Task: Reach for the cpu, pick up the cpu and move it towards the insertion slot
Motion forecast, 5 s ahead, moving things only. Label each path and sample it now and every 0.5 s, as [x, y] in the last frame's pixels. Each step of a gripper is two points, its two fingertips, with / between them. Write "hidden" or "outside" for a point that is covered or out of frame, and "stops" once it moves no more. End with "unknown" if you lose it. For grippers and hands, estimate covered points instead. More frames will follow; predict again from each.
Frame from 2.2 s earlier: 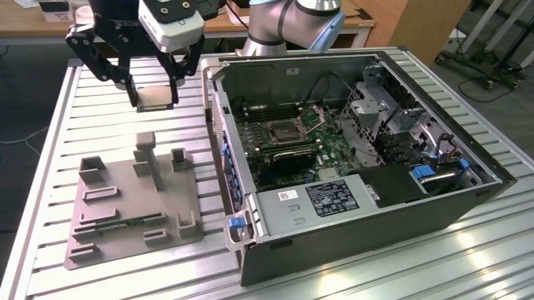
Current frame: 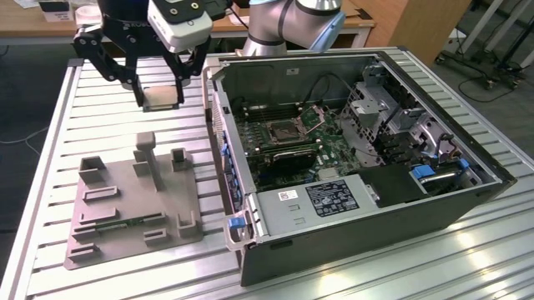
square silver CPU: [160, 97] [162, 97] [163, 97] [164, 97] [165, 97] [166, 97] [167, 97] [168, 97] stops

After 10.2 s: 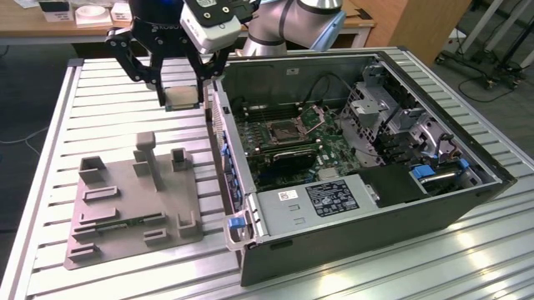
square silver CPU: [181, 97] [183, 97] [184, 97] [185, 97] [187, 97] [189, 97] [190, 97] [191, 97] [193, 97] stops
gripper: [223, 137]/[194, 141] [225, 137]/[195, 141] [225, 137]/[196, 141] [227, 137]/[197, 141] [228, 137]/[199, 140] [230, 137]/[200, 140] [231, 137]/[202, 140] [232, 137]/[203, 140] stops

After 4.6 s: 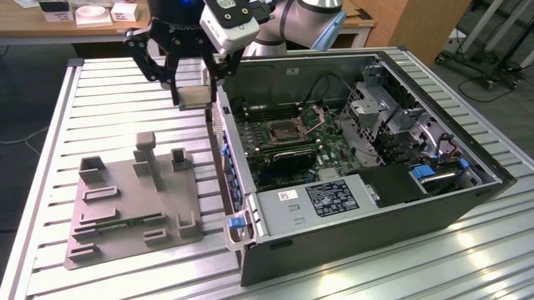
square silver CPU: [194, 97] [196, 97] [197, 97] [199, 97] [200, 97] [202, 97] [203, 97] [204, 97] [206, 96] stops
gripper: [235, 137]/[206, 140] [236, 136]/[207, 140] [237, 136]/[208, 140] [239, 136]/[210, 139] [240, 136]/[211, 139] [241, 136]/[212, 139] [242, 136]/[214, 139] [244, 136]/[215, 139] [245, 136]/[217, 139] [246, 136]/[218, 139] [250, 135]/[222, 138]

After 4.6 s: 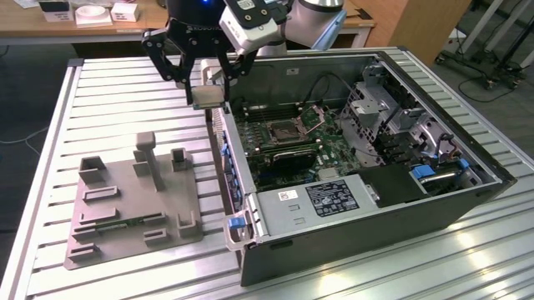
square silver CPU: [208, 96] [209, 96] [211, 96] [212, 96] [214, 96] [216, 96] [218, 95] [220, 95] [222, 95] stops
gripper: [246, 136]/[218, 139] [250, 135]/[222, 138] [251, 135]/[223, 138] [251, 135]/[223, 138] [253, 135]/[225, 138] [255, 135]/[227, 138] [256, 135]/[228, 138] [257, 135]/[229, 138] stops

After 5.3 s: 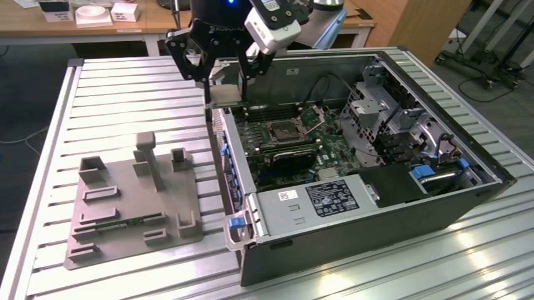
square silver CPU: [225, 95] [226, 95] [228, 95] [229, 95] [230, 94] [231, 94] [232, 94] stops

